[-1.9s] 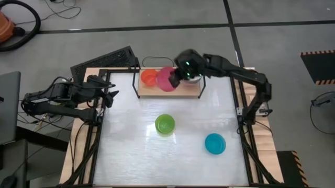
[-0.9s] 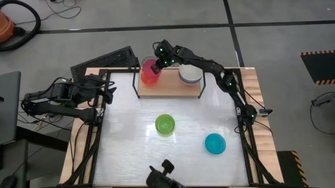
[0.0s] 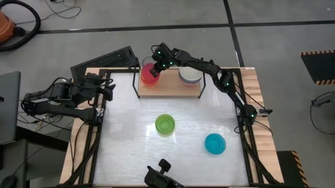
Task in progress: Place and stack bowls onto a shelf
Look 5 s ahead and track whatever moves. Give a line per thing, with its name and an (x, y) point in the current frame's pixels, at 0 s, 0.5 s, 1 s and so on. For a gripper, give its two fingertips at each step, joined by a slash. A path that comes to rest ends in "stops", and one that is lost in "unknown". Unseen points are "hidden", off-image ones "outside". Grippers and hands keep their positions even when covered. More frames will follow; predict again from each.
blue bowl: (215, 144) (215, 144) (215, 144) (215, 144) (215, 144) (215, 144) (215, 144) (215, 144) (216, 143) (206, 140) (183, 101)
robot's left gripper: (107, 80)/(115, 85) (107, 80)/(115, 85) (107, 80)/(115, 85) (107, 80)/(115, 85) (109, 83)/(117, 88) (119, 83)/(124, 91) (126, 87)/(126, 94) (120, 91)/(110, 102) (118, 87)/(106, 97) (120, 83)/(111, 93) (123, 68)/(122, 77)
robot's right gripper: (153, 68)/(153, 68) (153, 71)/(153, 71) (153, 72)/(155, 70) (153, 65)/(156, 62) (183, 86)/(186, 82) (205, 119)/(210, 115) (217, 135)/(222, 132) (222, 138)/(226, 135) (218, 137)/(223, 134) (217, 138)/(217, 138) (188, 100)/(188, 100)

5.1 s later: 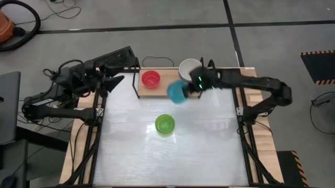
blue bowl: (178, 92) (158, 75) (151, 73) (152, 75) stops
robot's left gripper: (123, 67)/(123, 75) (121, 65)/(123, 71) (117, 61)/(120, 66) (116, 59)/(119, 64) stops
robot's right gripper: (184, 90)/(184, 89) (159, 64)/(159, 64) (155, 70)/(155, 70) (157, 72)/(157, 72) (157, 70)/(157, 70) (155, 72)/(156, 71) (157, 75)/(159, 73) (154, 65)/(156, 64) (153, 70)/(153, 70) (151, 64)/(151, 64) (147, 68)/(147, 68)

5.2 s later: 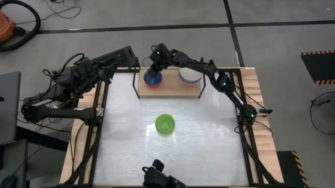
green bowl: (165, 124) (165, 124) (165, 124) (165, 124) (164, 120) (159, 101) (155, 82) (151, 67) (154, 71) (154, 75) (153, 77)
robot's left gripper: (114, 58)/(119, 61) (116, 60)/(120, 64) (123, 72)/(126, 77) (124, 74)/(127, 79) (124, 74)/(127, 79) (124, 74)/(127, 79) (122, 71)/(126, 76) (120, 69)/(125, 73) stops
robot's right gripper: (148, 70)/(148, 70) (162, 70)/(162, 70) (178, 105)/(180, 99) (168, 114)/(171, 108) (170, 120)/(173, 115) (170, 112)/(170, 112) (158, 66)/(158, 65) (154, 62)/(154, 62) (157, 67)/(158, 67) (157, 69)/(158, 69) (155, 69)/(157, 66)

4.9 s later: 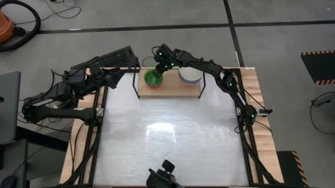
robot's left gripper: (120, 68)/(125, 70) (120, 67)/(125, 70) (111, 69)/(113, 72) (111, 71)/(114, 76) (105, 79)/(107, 84) (124, 95)/(125, 101) (131, 103)/(131, 109) (131, 107)/(131, 115) stops
robot's right gripper: (156, 70)/(157, 68) (153, 57)/(155, 54) (222, 63)/(222, 57) (231, 82)/(230, 77) (228, 91)/(227, 86) (215, 101)/(214, 97) (212, 104)/(212, 100) (209, 107)/(209, 103) stops

